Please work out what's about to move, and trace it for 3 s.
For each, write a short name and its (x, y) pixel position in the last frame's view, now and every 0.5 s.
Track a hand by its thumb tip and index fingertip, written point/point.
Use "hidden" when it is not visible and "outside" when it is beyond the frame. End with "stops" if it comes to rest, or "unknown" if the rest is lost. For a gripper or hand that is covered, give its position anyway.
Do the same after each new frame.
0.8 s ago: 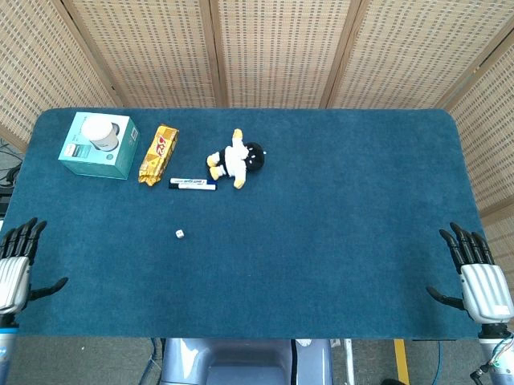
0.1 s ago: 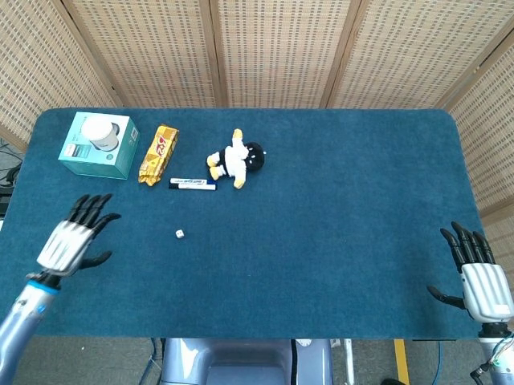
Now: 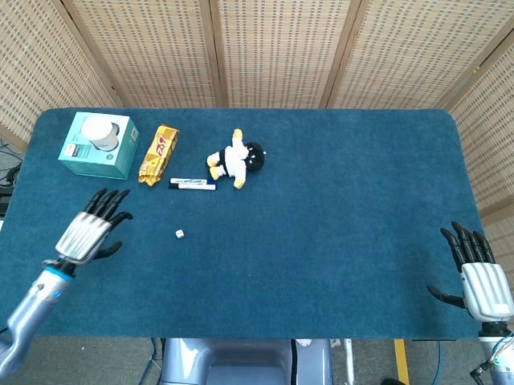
small white die: (180, 234) (180, 234) (180, 234) (181, 234) (181, 227) (172, 220) (163, 214)
left robot hand: (121, 243)/(133, 217) (149, 240)/(160, 220) (173, 238)/(184, 222) (180, 237)/(185, 226) (179, 231)/(186, 221) (169, 223)/(178, 189) (159, 216)/(170, 159)

